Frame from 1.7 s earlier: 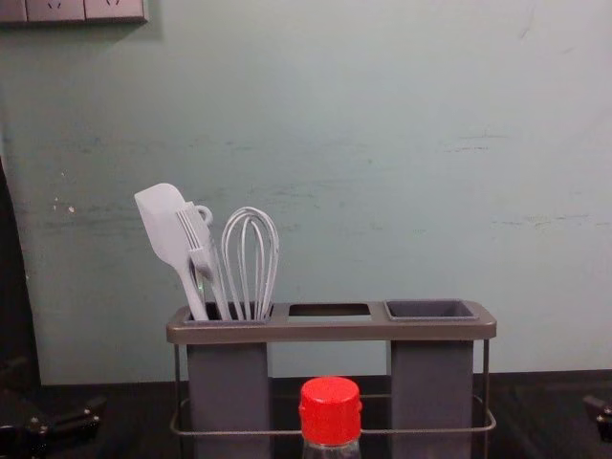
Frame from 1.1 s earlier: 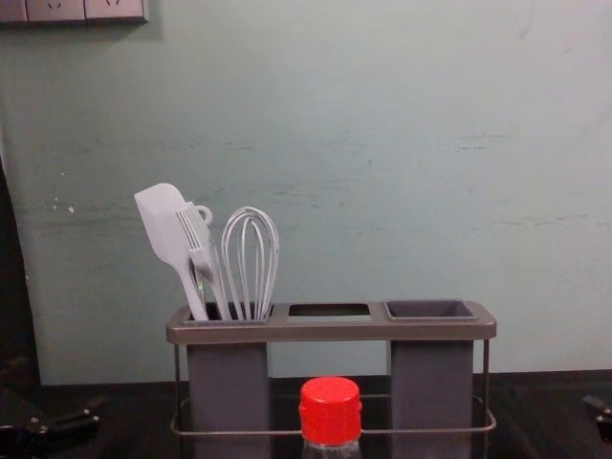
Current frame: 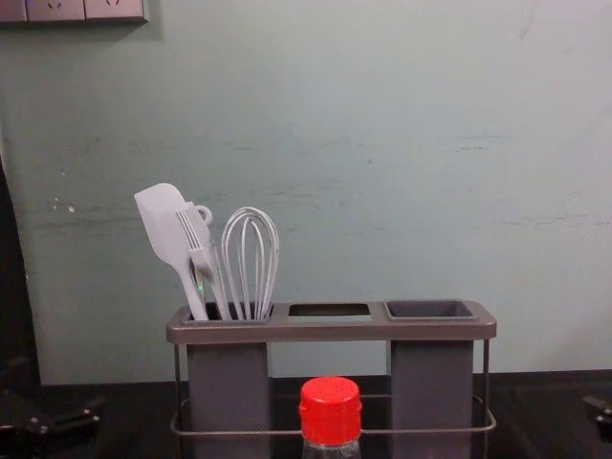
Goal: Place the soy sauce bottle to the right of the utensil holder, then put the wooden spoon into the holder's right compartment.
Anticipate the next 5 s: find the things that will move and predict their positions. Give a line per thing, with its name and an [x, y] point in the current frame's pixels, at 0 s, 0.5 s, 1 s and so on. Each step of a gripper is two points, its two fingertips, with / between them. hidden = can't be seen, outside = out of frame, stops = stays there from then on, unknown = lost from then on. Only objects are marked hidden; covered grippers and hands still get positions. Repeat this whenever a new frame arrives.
soy sauce bottle with red cap: [331, 440] [331, 440] [331, 440] [331, 440] [331, 440] [331, 440] [329, 440] [324, 442] [357, 423] [521, 379] [603, 383]
right gripper: [588, 403]/[610, 363] [598, 414]/[610, 374] [561, 432]/[610, 390] [489, 450]/[592, 405] [399, 447]/[504, 399] [308, 444]/[416, 392] [261, 436]/[357, 389] [278, 422]/[340, 390] [318, 373]/[381, 350] [497, 282]/[544, 277] [591, 293]/[610, 290]

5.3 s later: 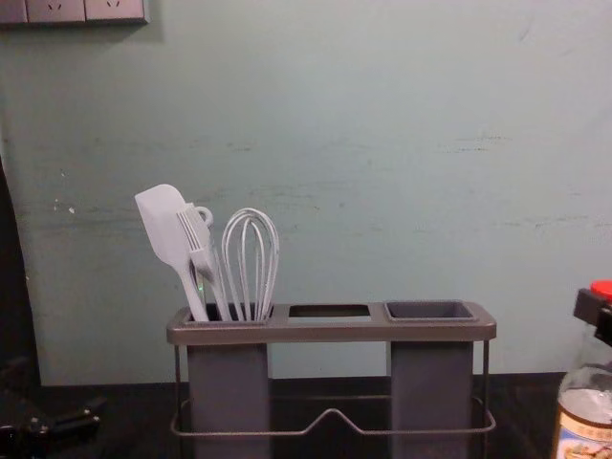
soy sauce bottle with red cap: [593, 386] [557, 381] [536, 381] [528, 385] stops
right gripper: [581, 303]/[610, 299] [539, 296]/[586, 293] [522, 297]/[568, 296] [528, 291]/[580, 283] [535, 282]/[605, 268] [513, 359]/[601, 331] [497, 454]/[589, 417] [532, 450]/[602, 422] [560, 447]/[610, 426] outside outside

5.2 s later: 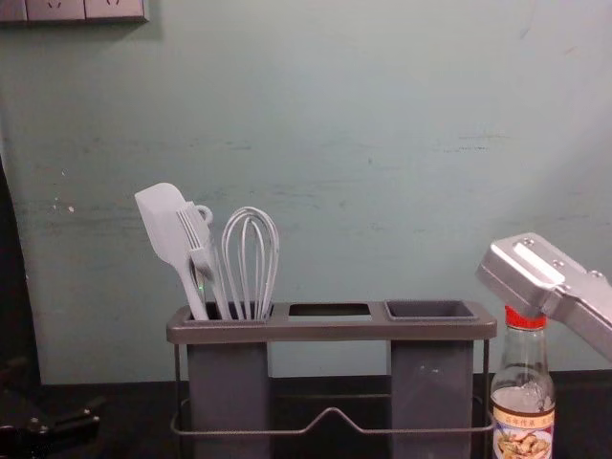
wooden spoon: hidden hidden hidden hidden hidden hidden [517, 436] [533, 401] [518, 314] [494, 215] [469, 135]
right gripper: outside outside outside outside outside outside [459, 436]/[512, 413] [467, 357]/[525, 337] [449, 250]/[504, 235] [424, 140]/[475, 132] [399, 51]/[445, 49]

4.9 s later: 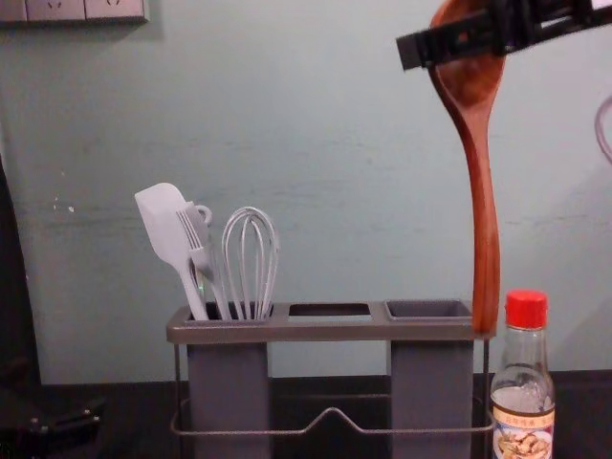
wooden spoon: [475, 137] [444, 126] [427, 136] [423, 187] [420, 238] [417, 289] [417, 308] [417, 319] [410, 321] [404, 323] [404, 323]
right gripper: [404, 53]/[451, 50] [379, 46]/[422, 45] [366, 64]/[405, 60] [364, 115]/[402, 109] [362, 166]/[399, 157] [360, 217]/[396, 206] [360, 240]/[396, 228] [361, 253]/[398, 241] [361, 258]/[414, 228] [360, 260]/[426, 216] [361, 249]/[430, 206]

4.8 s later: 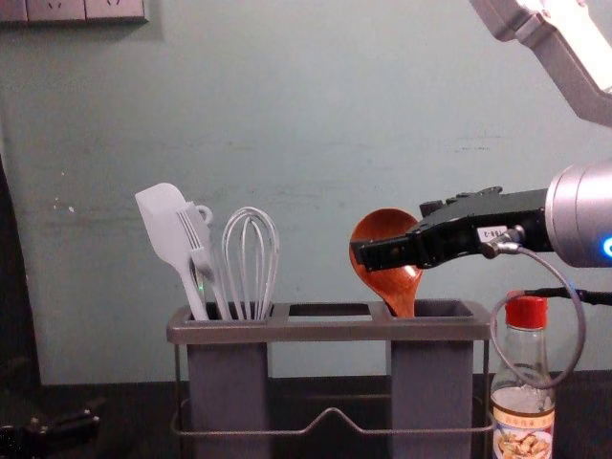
right gripper: [357, 254]/[425, 211] [368, 240]/[437, 199] [398, 241]/[475, 198] [425, 293]/[508, 240] [498, 376]/[575, 325] [543, 434]/[610, 392] [569, 421]/[610, 382] outside [605, 366]/[610, 335] [546, 354]/[610, 327] [539, 358]/[610, 330]

